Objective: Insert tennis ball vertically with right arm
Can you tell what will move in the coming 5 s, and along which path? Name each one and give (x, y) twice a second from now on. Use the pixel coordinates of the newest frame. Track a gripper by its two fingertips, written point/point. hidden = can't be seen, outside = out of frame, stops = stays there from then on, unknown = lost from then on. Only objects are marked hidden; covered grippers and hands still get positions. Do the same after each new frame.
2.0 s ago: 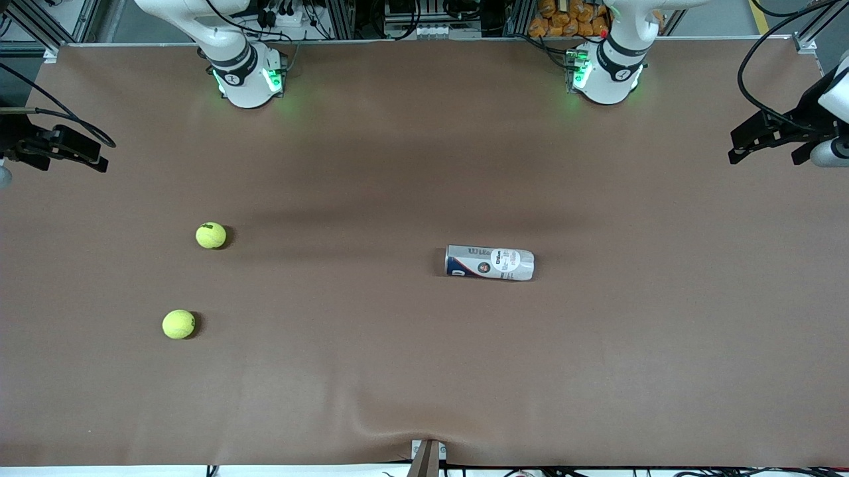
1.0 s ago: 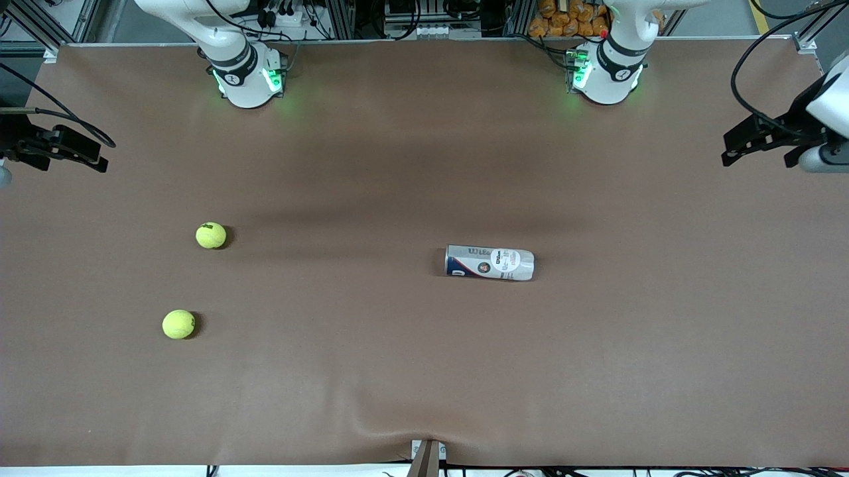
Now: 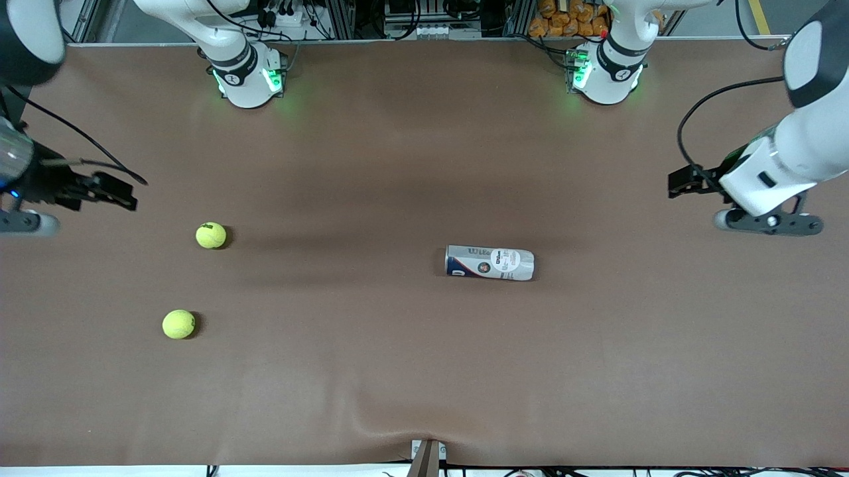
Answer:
robot's left gripper: (671, 194)/(722, 198) (621, 204)/(664, 217) (557, 199)/(594, 225) (542, 222)/(562, 260) (510, 231)/(521, 270) (493, 240)/(497, 277) (493, 247)/(494, 283) stops
robot's right gripper: (83, 206)/(134, 206) (130, 238)/(180, 235) (138, 232)/(185, 230) (150, 234)/(191, 234) (164, 238)/(201, 239) (180, 233)/(214, 236) (187, 230)/(220, 234) (191, 235)/(222, 240) (193, 236)/(222, 240) (198, 236)/(219, 240) (193, 240)/(215, 243)

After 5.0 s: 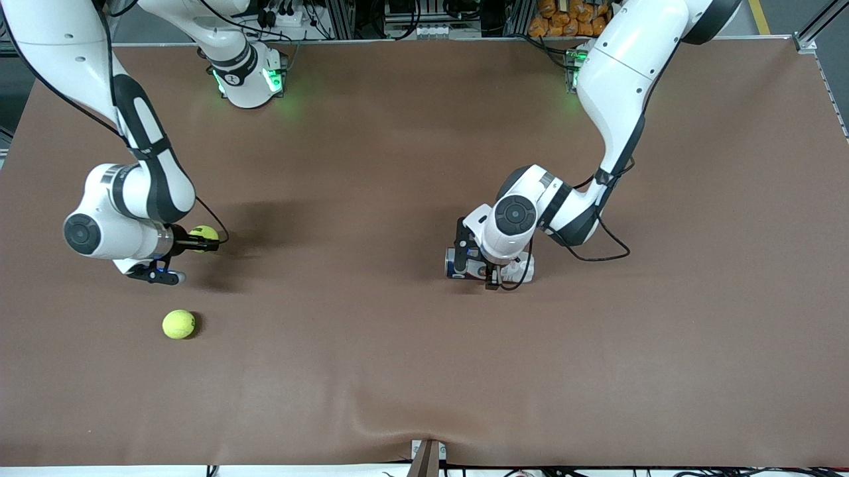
yellow tennis ball: (203, 240) (185, 240) (169, 238) (180, 234) (207, 231) (236, 226) (264, 219) (275, 215) (288, 213) (314, 212) (329, 213)
white and blue tennis ball can: (490, 266) (485, 268) (468, 270) (447, 276) (430, 272) (413, 266) (391, 253) (362, 236) (356, 230) stops
robot's left gripper: (490, 252)/(488, 281) (489, 260)/(487, 281) (466, 261)/(466, 285) (452, 267)/(453, 293) (434, 266)/(435, 293) (418, 263)/(418, 290) (385, 243)/(385, 269) (351, 223)/(351, 248) stops
robot's right gripper: (192, 240)/(214, 244) (173, 241)/(197, 244) (158, 241)/(183, 244) (170, 235)/(197, 240) (194, 231)/(220, 240) (230, 222)/(256, 235) (250, 216)/(276, 230) (264, 212)/(288, 228) (272, 211)/(297, 228) (303, 206)/(325, 226) (334, 198)/(355, 219)

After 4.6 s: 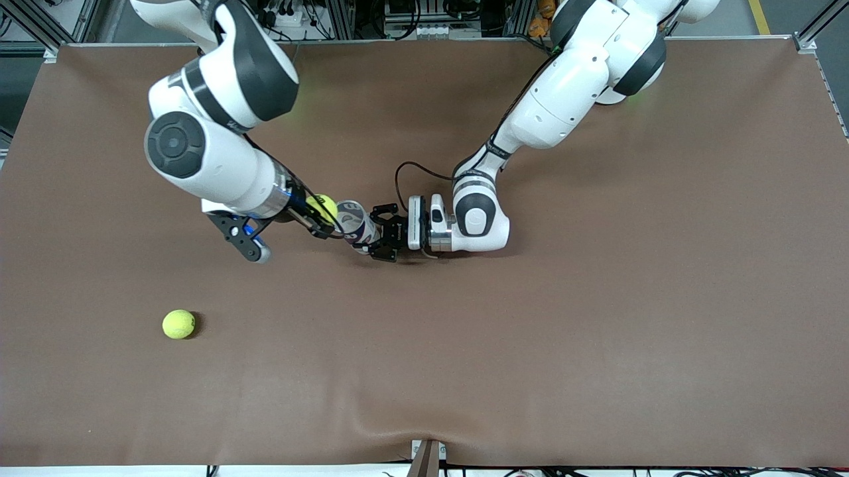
yellow tennis ball: (320, 212) (332, 213) (342, 214) (344, 216) (345, 216) stops
robot's right gripper: (309, 206)/(330, 227) (337, 198)/(358, 218) (327, 203)/(347, 224) (328, 200)/(349, 225) (325, 197)/(351, 228) (281, 213)/(311, 242) (196, 239)/(233, 259) (141, 276)/(182, 281) (146, 313)/(185, 303) (149, 339)/(186, 321) (151, 341)/(187, 324)

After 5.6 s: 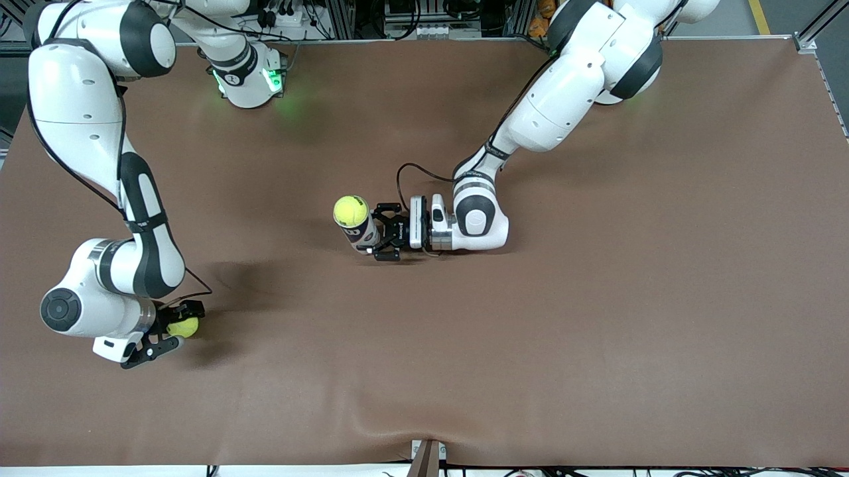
yellow tennis ball: (183, 325) (183, 325) (185, 325) (184, 329) (193, 318) (228, 278) (291, 229) (337, 212) (349, 214) stops
robot's right gripper: (166, 329)/(200, 314) (170, 327)/(203, 313) (169, 328)/(202, 314) (173, 332)/(196, 322) (181, 320)/(207, 315) (210, 280)/(240, 282) (291, 216)/(320, 225) (322, 198)/(350, 208) (333, 204)/(360, 214) (333, 205)/(363, 216) (328, 204)/(366, 218)

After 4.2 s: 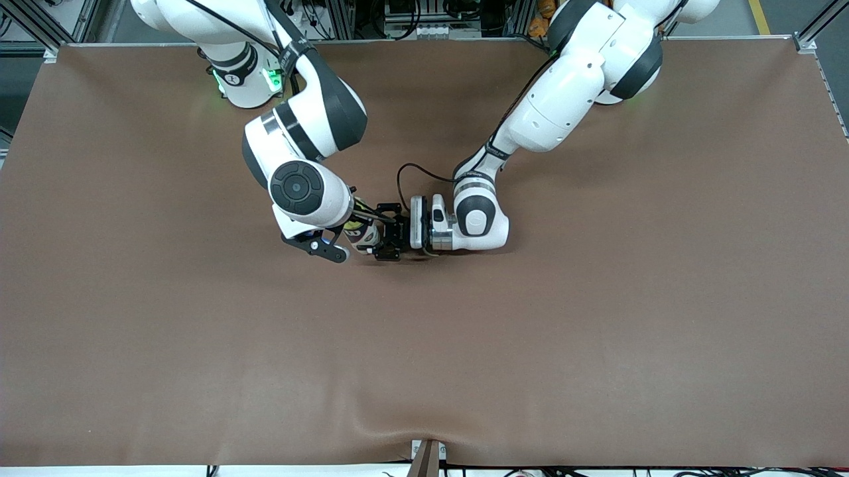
robot's left gripper: (357, 219)/(356, 247) (358, 218)/(356, 247) (359, 217)/(357, 247) (364, 216)/(362, 250) (380, 214)/(379, 248) (424, 209)/(420, 245) (480, 211)/(472, 249) (536, 209)/(527, 248) (565, 212)/(560, 251) (601, 214)/(612, 251) (640, 185)/(680, 210)
robot's right gripper: (335, 206)/(361, 215) (329, 203)/(366, 217) (324, 206)/(362, 220) (257, 227)/(298, 237) (204, 235)/(245, 243) (135, 206)/(176, 212) (76, 182)/(125, 183) (53, 161)/(107, 160) (46, 159)/(100, 159) (48, 183)/(101, 183) (54, 177)/(107, 177)

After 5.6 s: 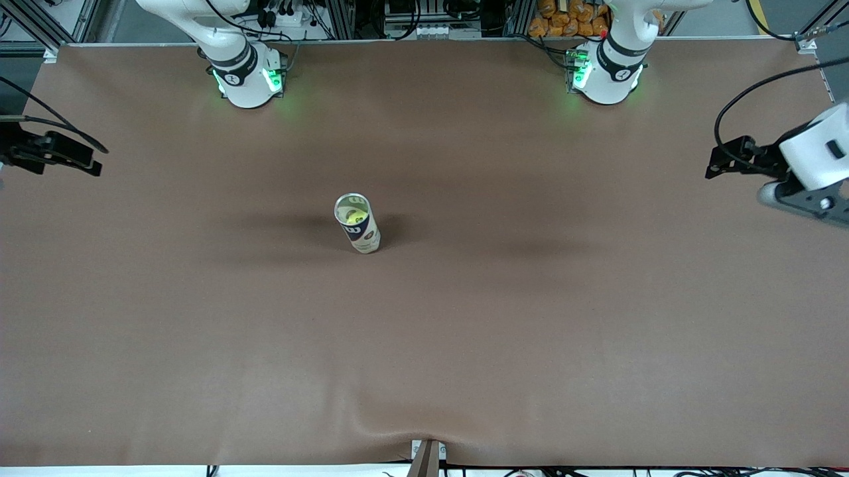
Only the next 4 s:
robot's left gripper: (709, 174)/(762, 190) (724, 137)/(781, 138) (723, 142)/(778, 139) (725, 148)/(780, 144) (734, 152)/(789, 147) stops

